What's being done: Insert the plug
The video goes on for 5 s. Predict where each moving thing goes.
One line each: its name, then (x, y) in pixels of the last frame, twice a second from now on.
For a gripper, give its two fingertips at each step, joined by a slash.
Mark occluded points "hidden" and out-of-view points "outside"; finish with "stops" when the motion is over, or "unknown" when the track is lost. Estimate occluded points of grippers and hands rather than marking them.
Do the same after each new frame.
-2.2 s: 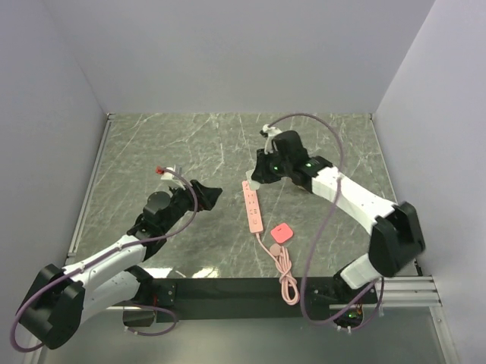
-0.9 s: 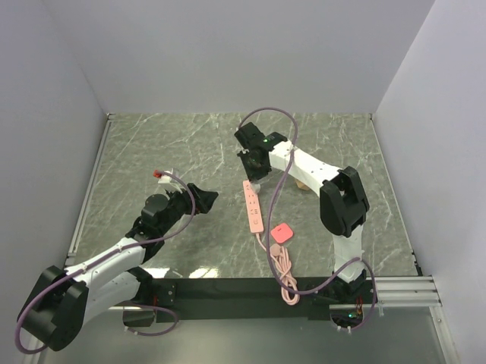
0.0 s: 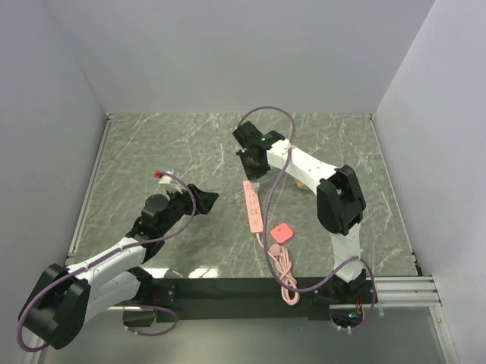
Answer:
white plug adapter: (255, 185) (254, 185) (254, 185) (257, 186) (256, 192) (256, 206) stops
robot's left gripper: (200, 193)/(217, 194) (201, 193)/(217, 194) (201, 194)/(217, 196) (203, 195)/(218, 196) (205, 196)/(221, 198) (207, 198)/(222, 200) stops
robot's right gripper: (251, 180)/(255, 178) (251, 181)/(255, 179) (251, 181)/(255, 179) (254, 180)/(258, 179) (253, 186)/(257, 184) (252, 202)/(256, 201) stops

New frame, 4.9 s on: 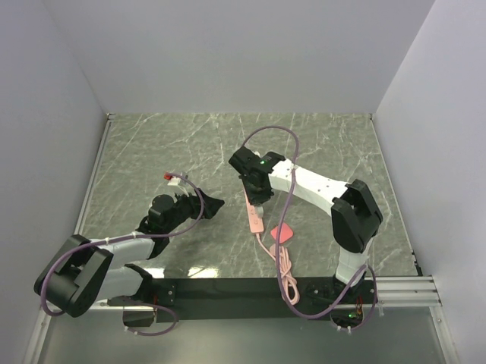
robot's right gripper: (256, 203)/(260, 202) (255, 203)/(260, 202) (255, 204)/(259, 203) (254, 206)/(258, 205) (253, 206)/(258, 205) (232, 199)/(255, 192) (262, 214)/(287, 209) (269, 225)/(294, 223) (268, 230)/(292, 228) (272, 235)/(293, 232) (272, 225)/(292, 221)

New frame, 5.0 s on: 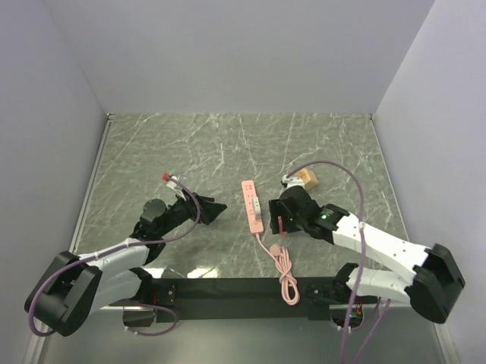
pink square plug adapter: (282, 225) (272, 233) (266, 237) (266, 237) (263, 233) (251, 221) (241, 213) (238, 214) (241, 222) (244, 219) (248, 196)
robot's left gripper: (214, 199)/(225, 205) (237, 213)/(244, 221) (249, 216)/(256, 224) (260, 223)/(260, 223) (260, 219)/(260, 219) (251, 214)/(251, 214) (236, 205)/(236, 205) (231, 209)/(231, 209) (236, 218)/(236, 218) (235, 214)/(235, 214) (231, 195)/(239, 208)
robot's right gripper: (272, 225)/(292, 221) (260, 233)/(278, 222) (249, 238)/(265, 223) (252, 238)/(268, 222) (252, 234)/(268, 218) (256, 208)/(277, 194) (245, 213)/(256, 195) (249, 228)/(248, 202) (245, 231)/(241, 211) (244, 226)/(243, 221) (244, 205)/(246, 201)

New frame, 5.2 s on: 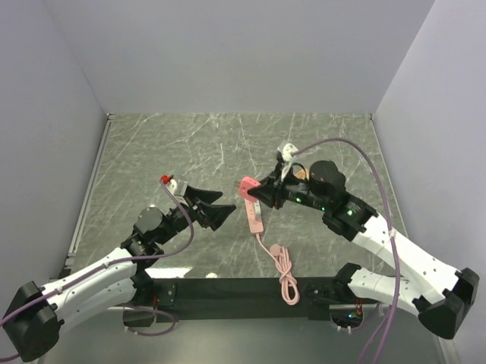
pink square plug adapter: (249, 189) (248, 172) (249, 164) (257, 185) (252, 193) (247, 200) (246, 213) (247, 224) (249, 227) (246, 218) (238, 209)
robot's left gripper: (222, 193)/(234, 205) (210, 200)/(226, 206) (205, 199)/(220, 205) (208, 202)/(223, 207) (213, 204)/(227, 211) (220, 197)/(231, 211) (237, 216)/(242, 232) (243, 226)/(245, 235) (246, 235)/(247, 238) (246, 223)/(247, 226) (237, 218)/(238, 221)
robot's right gripper: (248, 190)/(251, 186) (247, 176)/(251, 173) (250, 169)/(253, 168) (255, 185)/(259, 183) (252, 184)/(255, 182) (246, 192)/(248, 188) (243, 225)/(243, 221) (245, 225)/(245, 221) (247, 230)/(247, 226) (240, 216)/(248, 193) (250, 204)/(266, 183)

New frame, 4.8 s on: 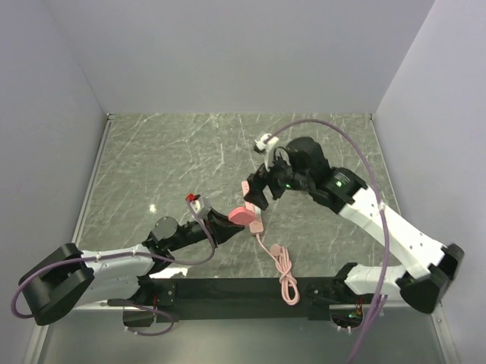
pink square plug adapter: (241, 216) (232, 199) (237, 199) (239, 200) (240, 200) (240, 198) (242, 199) (245, 195) (250, 186) (254, 177) (251, 184)
robot's left gripper: (243, 222)/(244, 225) (235, 206)/(237, 208) (241, 205)/(243, 207) (243, 204)/(245, 207) (243, 204)/(245, 206) (243, 204)/(245, 206) (244, 206)/(246, 209) (244, 204)/(248, 208) (236, 200)/(251, 213) (210, 199)/(226, 207) (207, 202)/(223, 209)
robot's right gripper: (244, 198)/(260, 177) (244, 193)/(262, 178) (233, 186)/(252, 176) (232, 194)/(251, 186) (229, 199)/(247, 192) (231, 203)/(250, 197) (232, 204)/(247, 199) (233, 203)/(247, 198) (238, 188)/(255, 183) (245, 182)/(262, 176) (242, 190)/(258, 183)

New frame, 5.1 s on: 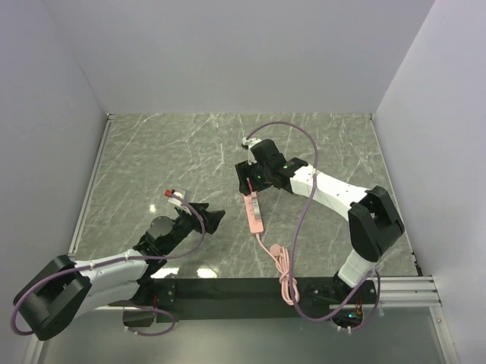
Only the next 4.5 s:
pink square plug adapter: (250, 187) (249, 188) (249, 190) (249, 193) (250, 197) (251, 199) stops

